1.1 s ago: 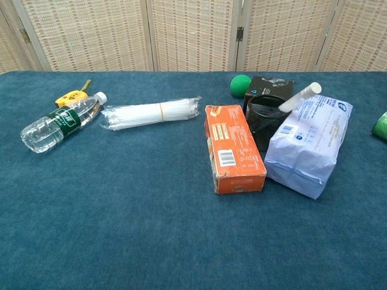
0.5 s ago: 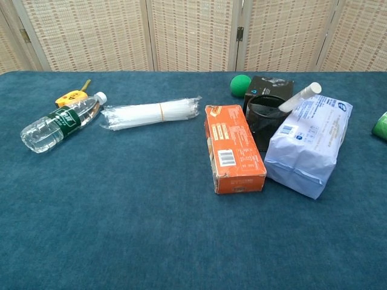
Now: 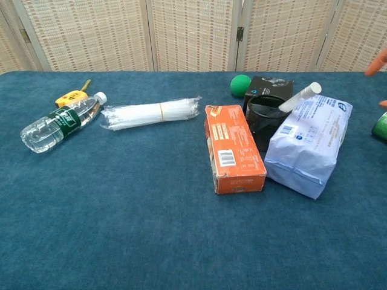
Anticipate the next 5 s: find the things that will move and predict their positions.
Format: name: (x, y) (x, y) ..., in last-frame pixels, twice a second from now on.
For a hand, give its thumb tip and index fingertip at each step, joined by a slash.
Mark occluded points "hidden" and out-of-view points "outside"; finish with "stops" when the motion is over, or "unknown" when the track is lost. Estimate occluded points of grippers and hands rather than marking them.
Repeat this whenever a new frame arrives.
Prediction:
clear test tube with white cap: (284, 108) (284, 108) (284, 108) (284, 108) (288, 96) (301, 58) (317, 40) (323, 37) (329, 39) (329, 27) (331, 34)
five-fingered robot hand: (380, 104)/(366, 74) (305, 110)/(299, 92) (287, 112)/(285, 100) (286, 111)/(285, 101) (289, 99)/(287, 89) (302, 58)/(299, 49) (320, 37)/(316, 28) (329, 31)/(324, 24) (333, 36)/(328, 28) (335, 21)/(330, 14) (335, 33)/(331, 25)

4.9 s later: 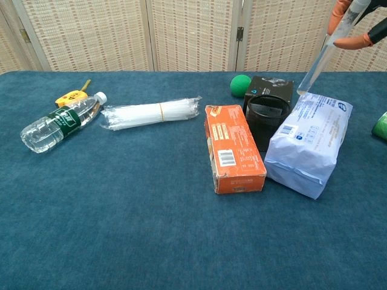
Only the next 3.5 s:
clear test tube with white cap: (332, 42) (329, 17) (329, 32) (318, 33) (296, 64) (283, 90) (290, 101) (291, 102)
five-fingered robot hand: (334, 43)/(330, 34) (337, 10)/(333, 5) (333, 31)/(329, 21) (323, 29)/(319, 22) (298, 61)/(295, 53) (285, 87)/(281, 73) (297, 100)/(288, 57) outside

